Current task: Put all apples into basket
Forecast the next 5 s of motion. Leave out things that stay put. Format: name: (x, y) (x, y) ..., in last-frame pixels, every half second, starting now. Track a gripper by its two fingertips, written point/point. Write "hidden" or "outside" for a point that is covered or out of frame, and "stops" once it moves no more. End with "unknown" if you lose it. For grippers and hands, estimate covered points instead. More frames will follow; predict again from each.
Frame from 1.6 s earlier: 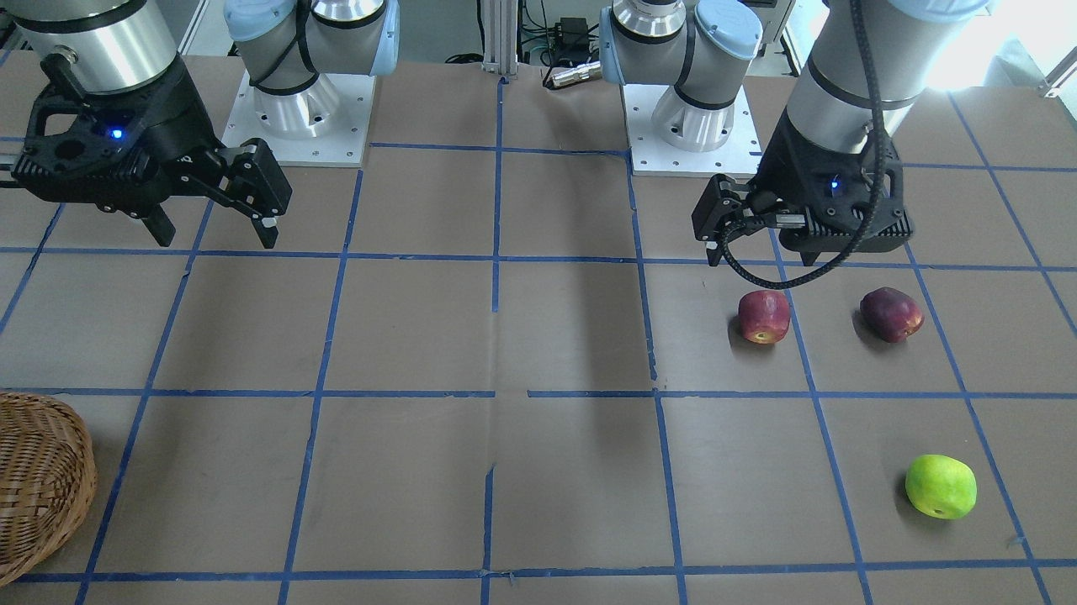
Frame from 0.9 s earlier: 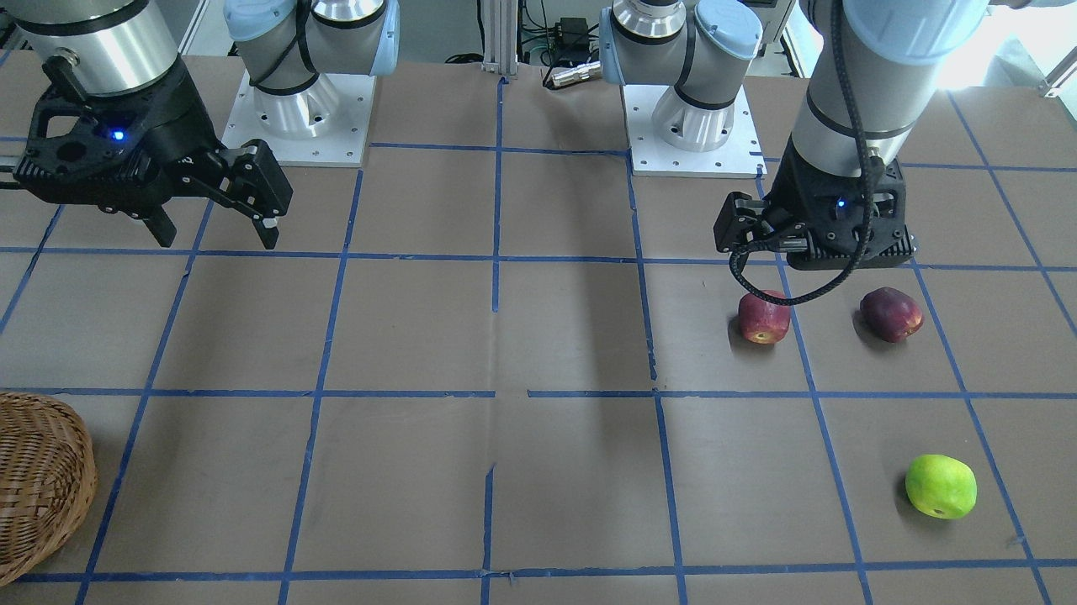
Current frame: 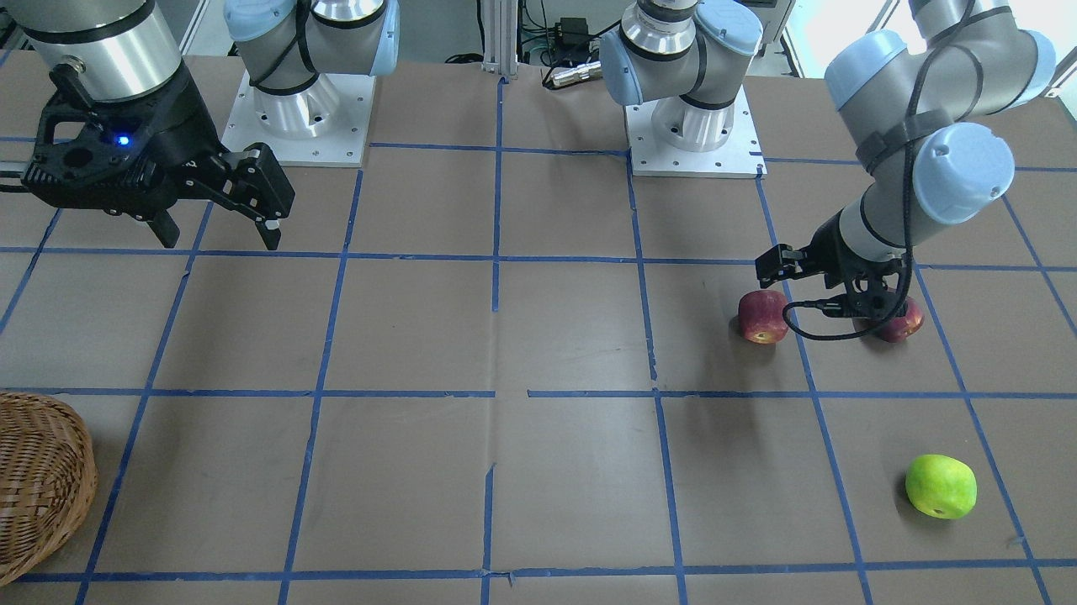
red apple: (764, 316) (763, 323) (763, 329) (697, 339) (606, 349) (515, 360) (500, 359) (507, 359) stops
robot's left gripper: (823, 284)/(764, 284) (792, 308)/(737, 306) (790, 323)/(745, 320) (697, 328)/(652, 323) (564, 334)/(517, 333) (522, 346)/(474, 349) (550, 354)/(490, 356) (781, 354)/(712, 350) (937, 322)/(871, 317) (951, 323)/(892, 323) (933, 324)/(879, 324)
robot's right gripper: (273, 244)/(180, 243) (271, 246)/(178, 244) (273, 245)/(180, 243) (275, 241)/(182, 240) (274, 243)/(181, 241) (275, 245)/(182, 243) (304, 287)/(216, 287) (435, 365)/(358, 371) (527, 379)/(461, 376) (534, 372)/(473, 370) (543, 367)/(485, 367)

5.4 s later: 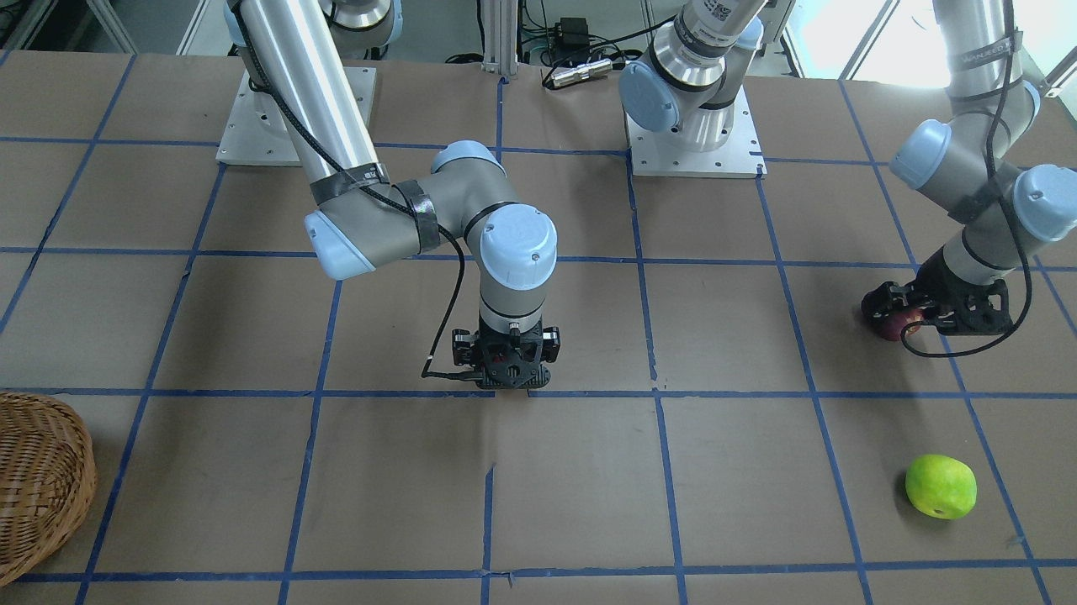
dark red apple: (890, 314) (888, 318) (836, 324) (671, 338) (584, 359) (498, 381) (453, 408) (501, 444) (490, 450) (478, 456) (468, 465)
robot's left gripper: (920, 321)/(872, 322) (937, 320)/(888, 320) (874, 339)/(819, 328) (677, 340)/(623, 332) (527, 337)/(474, 330) (470, 349)/(418, 347) (491, 356)/(427, 351) (625, 372)/(558, 363) (849, 393)/(778, 387) (980, 436)/(905, 423) (983, 482)/(914, 460)
robot's right gripper: (526, 367)/(480, 368) (475, 389)/(422, 389) (184, 439)/(121, 434) outside outside outside outside (140, 434)/(66, 472) (351, 427)/(282, 467) (510, 407)/(456, 455) (530, 396)/(482, 443)

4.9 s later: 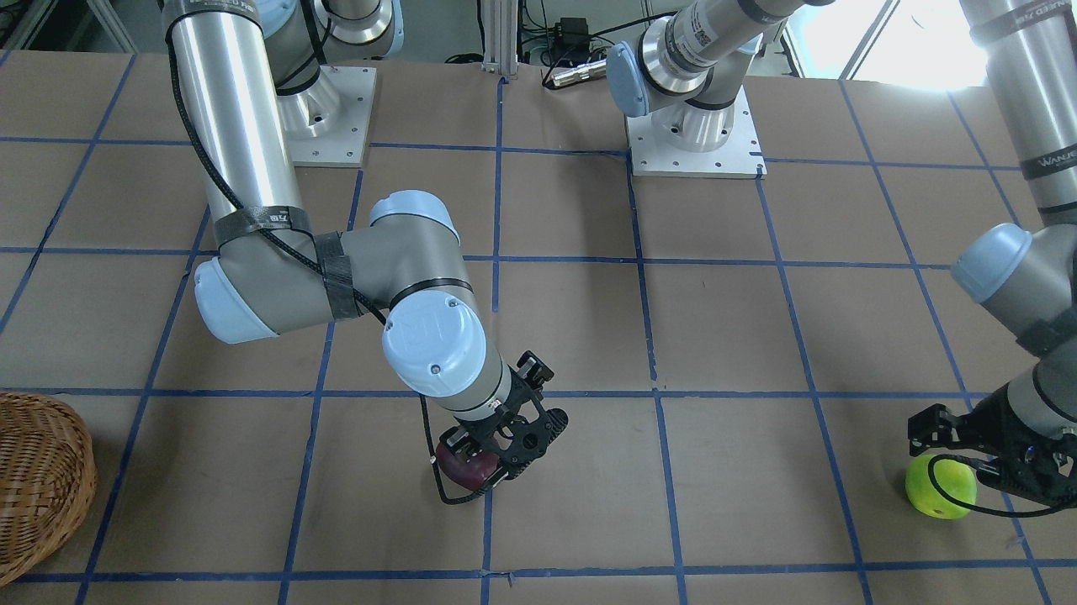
dark red apple: (469, 460) (464, 475) (458, 489) (447, 496) (436, 503) (252, 508) (68, 513) hidden hidden hidden hidden
green apple: (941, 486) (942, 485) (944, 484) (851, 432) (757, 380) (649, 361) (541, 342) (481, 346) (476, 369) (471, 388) (468, 388)
robot's left gripper: (987, 470)/(916, 449) (981, 509)/(913, 486) (967, 500)/(907, 481) (873, 441)/(815, 427) (779, 390)/(722, 382) (695, 362)/(640, 361) (572, 342)/(518, 345) (506, 350)/(452, 353) (502, 376)/(449, 377) (521, 390)/(455, 386) (638, 379)/(568, 377)
robot's right gripper: (537, 395)/(489, 442) (515, 414)/(465, 460) (497, 446)/(443, 489) (475, 466)/(418, 506) (456, 472)/(406, 506) (339, 488)/(278, 518) (109, 491)/(36, 521) outside outside (6, 462)/outside (223, 426)/(147, 464)

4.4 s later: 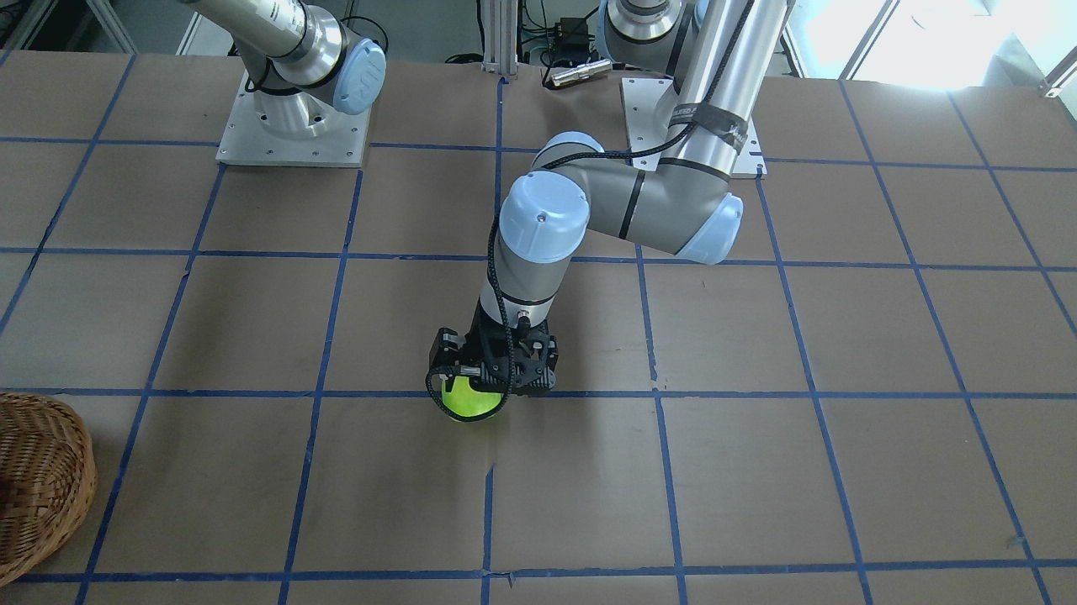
green apple: (471, 388) (468, 388) (465, 387) (461, 388) (449, 399) (436, 409) (371, 438) (190, 502) (103, 500) (17, 498) (13, 492)
robot's left gripper: (516, 390)/(451, 387) (610, 382)/(540, 380) (767, 328)/(692, 324) (814, 280)/(737, 277) (823, 274)/(744, 271) (823, 264)/(743, 260) (806, 265)/(727, 261) (790, 267)/(711, 262) (782, 269)/(703, 264) stops
robot's right gripper: outside (185, 436)/(106, 477) (390, 375)/(323, 400) (472, 358)/(410, 380) (495, 370)/(436, 392) (487, 383)/(435, 402) (421, 427)/(360, 443) (223, 499)/(145, 519) (42, 519)/outside (36, 491)/outside (48, 474)/outside

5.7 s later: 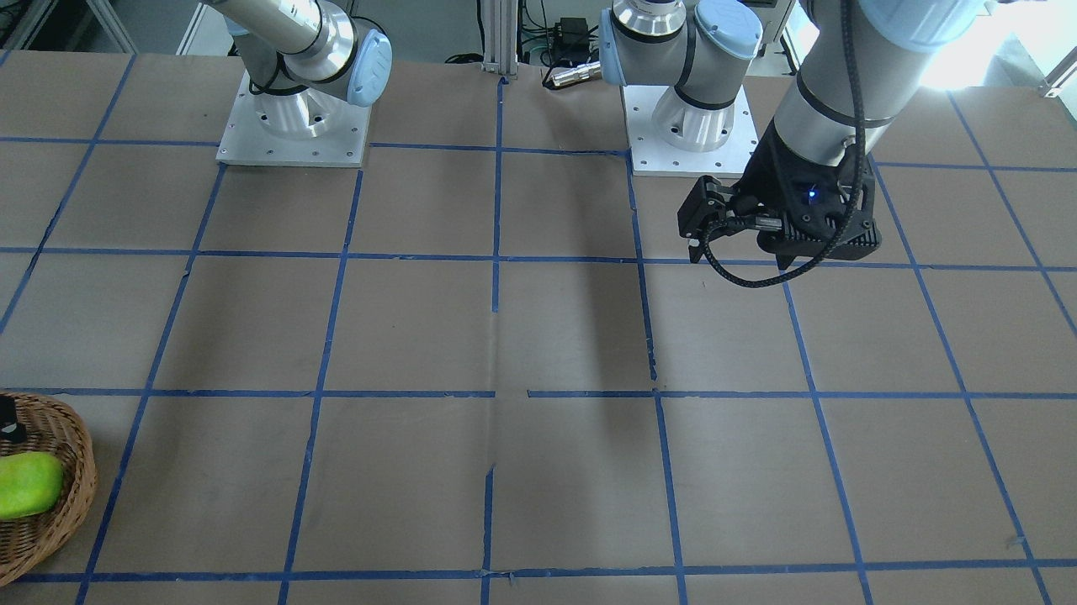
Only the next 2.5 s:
robot's right gripper: (24, 438)/outside (126, 387)/(36, 430) (291, 319)/(200, 343) (329, 225)/(235, 244) (330, 204)/(241, 221) (320, 211)/(227, 224)

